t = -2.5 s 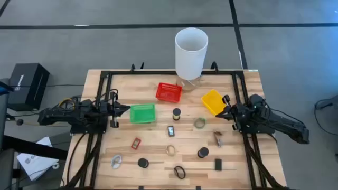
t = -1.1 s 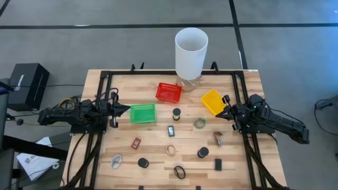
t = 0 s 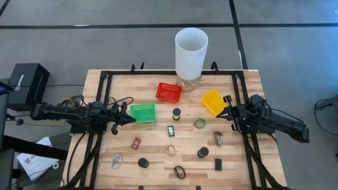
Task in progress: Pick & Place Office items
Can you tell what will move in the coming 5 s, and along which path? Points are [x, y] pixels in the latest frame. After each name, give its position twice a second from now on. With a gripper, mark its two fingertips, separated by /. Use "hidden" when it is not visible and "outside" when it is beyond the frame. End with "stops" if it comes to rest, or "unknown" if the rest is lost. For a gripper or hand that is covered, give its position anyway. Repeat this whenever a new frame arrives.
small red staple box: [136, 143] [136, 143] [136, 143] [136, 143] [136, 143] [136, 143] [136, 143] [136, 143] [134, 145] [132, 145] [128, 140]
robot's left gripper: [137, 121]/[137, 122] [136, 116]/[136, 116] [148, 112]/[148, 115] [141, 124]/[141, 127] [131, 130]/[134, 135] [132, 137]/[136, 141] [135, 140]/[140, 144] [134, 141]/[138, 144] [132, 144]/[135, 146] [131, 141]/[133, 144] [130, 136]/[132, 139]
robot's right gripper: [216, 117]/[216, 117] [218, 107]/[218, 107] [218, 102]/[218, 102] stops

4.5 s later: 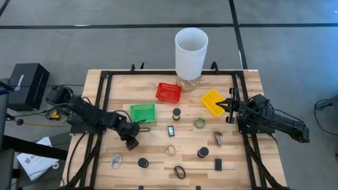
small red staple box: [132, 145] [128, 140] hidden hidden hidden [129, 143] hidden hidden [129, 145] [131, 139] [136, 128]
robot's left gripper: [131, 141]/[133, 144] [130, 136]/[132, 139] [129, 142]/[131, 146] [129, 143]/[130, 148] [126, 142]/[127, 147] [127, 141]/[128, 146] [126, 142]/[127, 146] [127, 141]/[129, 150] [126, 139]/[127, 146] [128, 139]/[129, 144] [135, 126]/[136, 131]
robot's right gripper: [216, 103]/[216, 103] [216, 103]/[216, 103] [216, 104]/[216, 104] [216, 104]/[216, 104] [216, 104]/[216, 104] [216, 104]/[216, 104] [216, 104]/[216, 104] [216, 104]/[216, 104] [216, 104]/[216, 104] [217, 102]/[217, 102] [222, 99]/[222, 99]

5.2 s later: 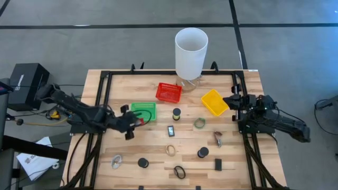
small red staple box: [139, 122] [143, 110] stops
robot's left gripper: [139, 118]/[140, 123] [143, 109]/[144, 114] [141, 107]/[142, 113] [142, 106]/[143, 112] [144, 98]/[146, 104] [146, 94]/[148, 100] stops
robot's right gripper: [223, 98]/[223, 98] [218, 96]/[218, 96] [200, 102]/[200, 102] [182, 107]/[182, 102] [177, 111]/[176, 103] [172, 117]/[171, 109] [172, 115]/[171, 107] [172, 115]/[172, 107] [173, 116]/[172, 108] stops

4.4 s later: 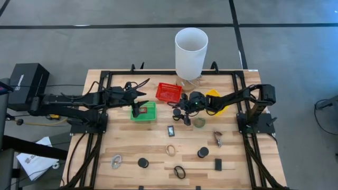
small jar with black lid: [176, 114] [176, 114] [176, 114] [176, 113] [175, 110] [171, 102] [168, 91] [168, 92] [166, 94] [161, 94] [160, 94]
robot's right gripper: [173, 117]/[172, 109] [174, 117]/[173, 110] [173, 117]/[173, 110] [172, 115]/[173, 109] [171, 112]/[172, 106] [166, 104]/[168, 98] [164, 91]/[166, 86] [164, 91]/[167, 86] [160, 95]/[163, 90] [155, 91]/[158, 86] [155, 94]/[159, 88]

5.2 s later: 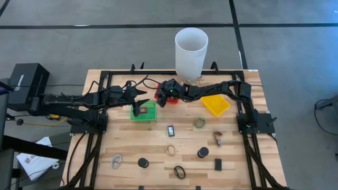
robot's right gripper: [156, 95]/[160, 89] [159, 92]/[162, 86] [175, 100]/[178, 92] [188, 117]/[190, 109] [197, 122]/[197, 114] [197, 122]/[197, 116] [196, 117]/[196, 117] [196, 117]/[196, 117] [192, 116]/[192, 116] [194, 108]/[194, 108] [201, 102]/[201, 102]

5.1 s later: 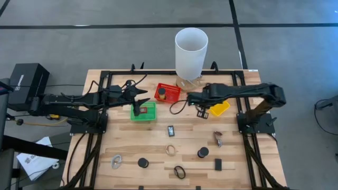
robot's left gripper: [148, 92]/[150, 98] [148, 91]/[150, 98] [148, 91]/[150, 98] [148, 91]/[150, 98] [148, 91]/[150, 98] [148, 91]/[150, 97] [150, 93]/[151, 100] [162, 110]/[161, 117] [172, 123]/[169, 130] [179, 125]/[175, 133] [175, 129]/[168, 137]
robot's right gripper: [204, 101]/[204, 101] [214, 98]/[215, 97] [217, 99]/[218, 98] [216, 99]/[217, 97] [209, 98]/[211, 95] [203, 108]/[204, 104] [200, 108]/[201, 105] [198, 107]/[199, 104] stops

